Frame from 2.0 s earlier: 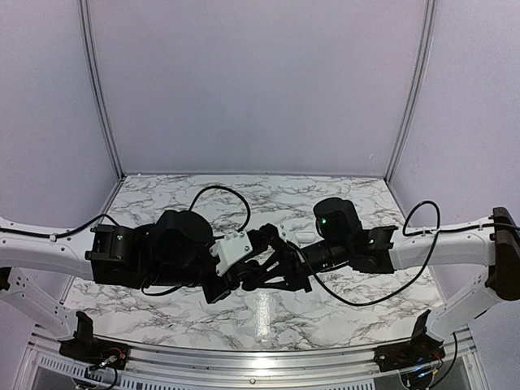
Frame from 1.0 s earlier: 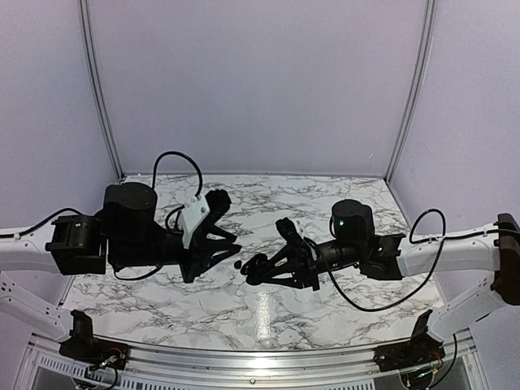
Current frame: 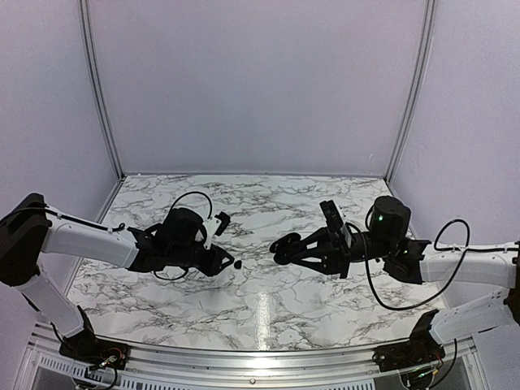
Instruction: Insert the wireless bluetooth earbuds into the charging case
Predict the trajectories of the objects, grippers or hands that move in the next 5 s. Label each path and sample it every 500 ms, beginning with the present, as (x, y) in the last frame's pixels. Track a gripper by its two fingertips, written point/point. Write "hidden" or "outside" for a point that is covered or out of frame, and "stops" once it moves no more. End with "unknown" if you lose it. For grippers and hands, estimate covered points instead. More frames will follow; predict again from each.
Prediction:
black earbud: (238, 265) (238, 265) hidden hidden hidden hidden hidden hidden (215, 270) (215, 270) (219, 274)
robot's left gripper: (224, 256)/(233, 261) (233, 249)/(240, 264) (241, 259)/(243, 273) (237, 261)/(240, 274) (234, 263)/(236, 269) (201, 266)/(207, 269) (209, 269)/(218, 267) (198, 248)/(219, 250) (203, 250)/(207, 252) (212, 263)/(214, 264) (213, 272)/(215, 273)

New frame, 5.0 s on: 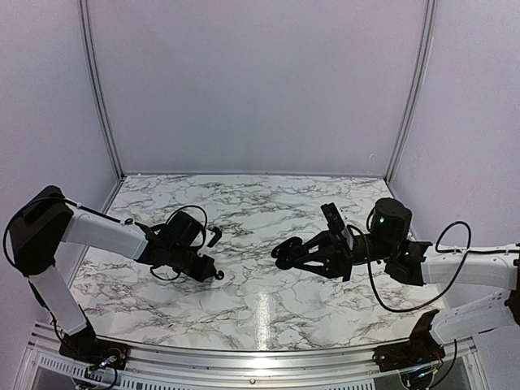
black charging case: (287, 253) (286, 253) (286, 253) (286, 254) (286, 255) (285, 257) (282, 259) (270, 259) (268, 259) stops
black earbud: (219, 275) (219, 276) hidden hidden hidden hidden (220, 255) (247, 271) hidden hidden hidden
robot's left gripper: (213, 273)/(215, 273) (208, 262)/(213, 264) (218, 272)/(225, 275) (218, 274)/(225, 277) (212, 270)/(220, 273) (213, 271)/(214, 271) (214, 249)/(215, 250) (241, 270)/(241, 271) (250, 265)/(251, 267) (258, 265)/(259, 267) (259, 260)/(261, 268)
robot's right gripper: (294, 263)/(292, 255) (294, 265)/(292, 256) (294, 265)/(292, 256) (294, 266)/(292, 257) (293, 266)/(292, 258) (293, 266)/(292, 258) (291, 272)/(288, 264) (280, 270)/(276, 261) (275, 273)/(271, 264) stops

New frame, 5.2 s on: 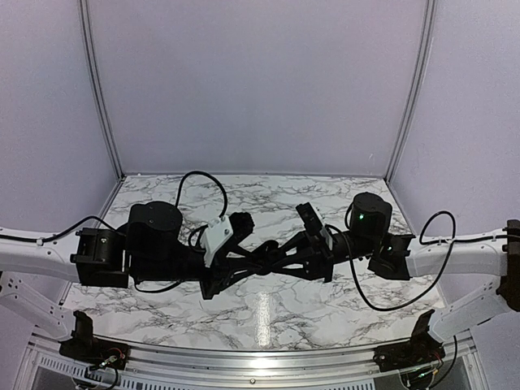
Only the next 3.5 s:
black charging case: (265, 257) (262, 258) (258, 254) (258, 258) (255, 253) (269, 247) stops
robot's left gripper: (255, 258)/(259, 268) (222, 232)/(235, 260) (236, 250)/(251, 287) (244, 259)/(254, 294) (226, 241)/(243, 276) (195, 222)/(222, 243) (193, 221)/(221, 241) (186, 221)/(217, 237)
robot's right gripper: (272, 268)/(269, 259) (271, 269)/(268, 260) (267, 265)/(264, 256) (264, 265)/(261, 257) (258, 259)/(256, 253) (273, 250)/(276, 248) (271, 247)/(275, 246) (272, 244)/(286, 239)

